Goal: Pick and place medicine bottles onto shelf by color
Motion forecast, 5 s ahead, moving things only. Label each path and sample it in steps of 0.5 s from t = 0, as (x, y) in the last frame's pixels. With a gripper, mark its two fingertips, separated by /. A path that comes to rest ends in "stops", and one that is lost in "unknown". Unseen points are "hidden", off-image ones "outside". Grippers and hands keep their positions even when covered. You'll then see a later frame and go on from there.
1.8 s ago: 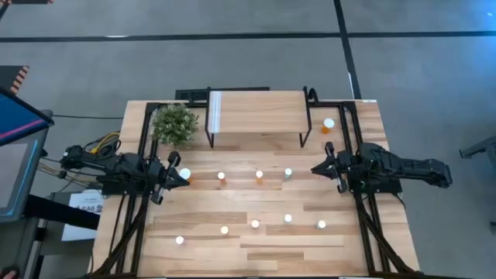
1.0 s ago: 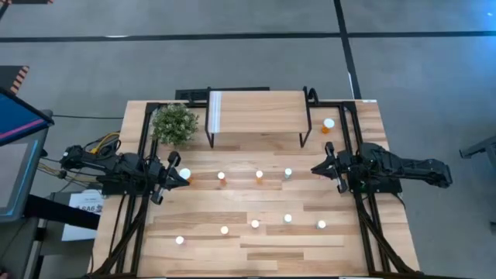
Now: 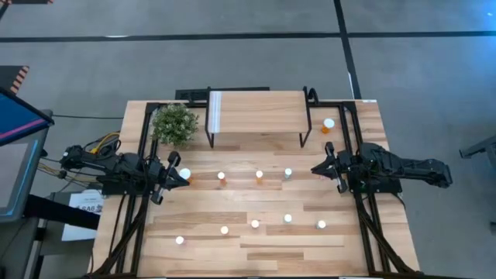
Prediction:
robot's left gripper: (190, 185)/(190, 185) (190, 185)/(190, 185) (190, 185)/(190, 185) (190, 185)/(190, 185) (190, 185)/(190, 185) (190, 185)/(190, 185) (191, 177)/(191, 177) (189, 164)/(189, 164) (190, 158)/(190, 158) (199, 173)/(199, 173) (191, 168)/(192, 169)

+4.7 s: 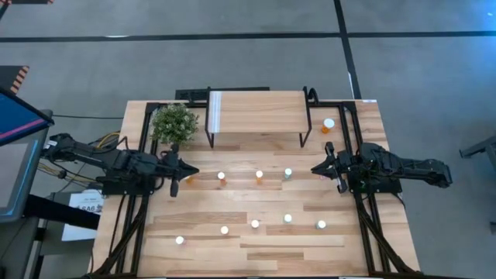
large orange pill bottle with white cap: (187, 176) (187, 176) (187, 176) (187, 176) (187, 176) (187, 176) (187, 176) (188, 174) (191, 171) (200, 146) (212, 111)
robot's left gripper: (199, 171)/(199, 171) (191, 168)/(192, 173) (191, 160)/(195, 168) (189, 155)/(193, 164) (179, 164)/(186, 180) (175, 167)/(183, 181) (178, 167)/(187, 180) (180, 166)/(187, 177) (185, 169)/(190, 175) (193, 143)/(198, 151) (207, 107)/(212, 114)

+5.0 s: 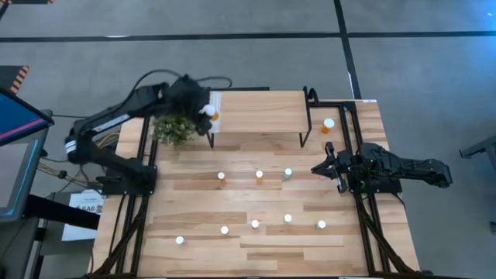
large orange pill bottle with white cap: (211, 112) (228, 98) (224, 94) (223, 94) (223, 94) (223, 94) (224, 94) (225, 95) stops
robot's left gripper: (206, 108)/(211, 116) (222, 94)/(227, 101) (216, 91)/(221, 97) (217, 90)/(222, 96) (217, 90)/(222, 97) (217, 90)/(222, 97) (217, 91)/(222, 97) (220, 95)/(225, 101) (220, 97)/(225, 103) (213, 93)/(220, 102) (206, 97)/(212, 105)

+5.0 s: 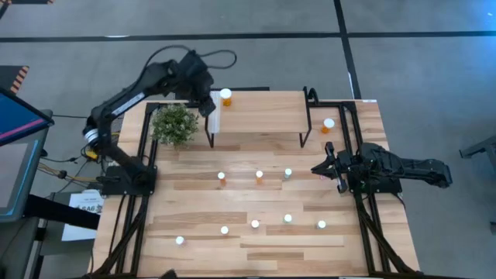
robot's left gripper: (206, 97)/(212, 105) (217, 136)/(220, 146) (217, 146)/(220, 157) (217, 147)/(219, 158) (217, 155)/(220, 165) (215, 160)/(217, 171) (217, 171)/(217, 182) (222, 171)/(222, 182) (222, 174)/(222, 184) (224, 172)/(225, 182) (224, 166)/(225, 176)

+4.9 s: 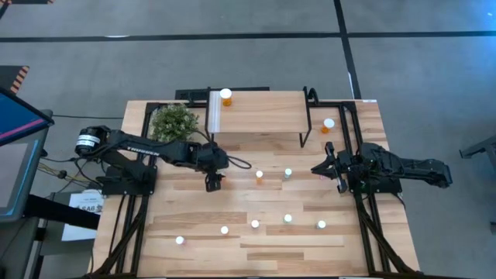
small orange pill bottle with white cap: (222, 178) (222, 178) (222, 178) (222, 178) (222, 178) (223, 178) (229, 171) (234, 149) (231, 135) (226, 123) (225, 118)
robot's left gripper: (224, 166)/(225, 176) (224, 168)/(224, 178) (221, 166)/(222, 177) (224, 168)/(224, 178) (222, 172)/(223, 181) (223, 175)/(223, 179) (230, 168)/(230, 173) (235, 145)/(235, 150) (232, 133)/(232, 138) (227, 122)/(228, 127) (223, 105)/(224, 109)

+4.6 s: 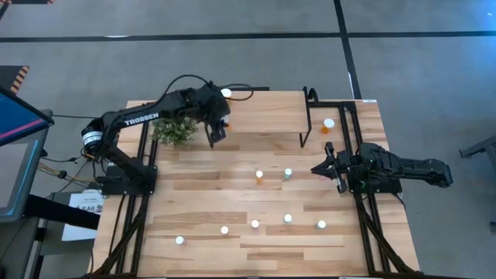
small orange pill bottle with white cap: (226, 122) (225, 117) (224, 112) stops
robot's left gripper: (226, 120)/(227, 125) (222, 105)/(224, 109) (223, 108)/(225, 113) (224, 107)/(226, 112) (226, 108)/(228, 113) (225, 105)/(229, 113) (222, 95)/(227, 105) (223, 100)/(226, 110) (216, 108)/(219, 119) (229, 121)/(230, 133) (235, 124)/(235, 133)

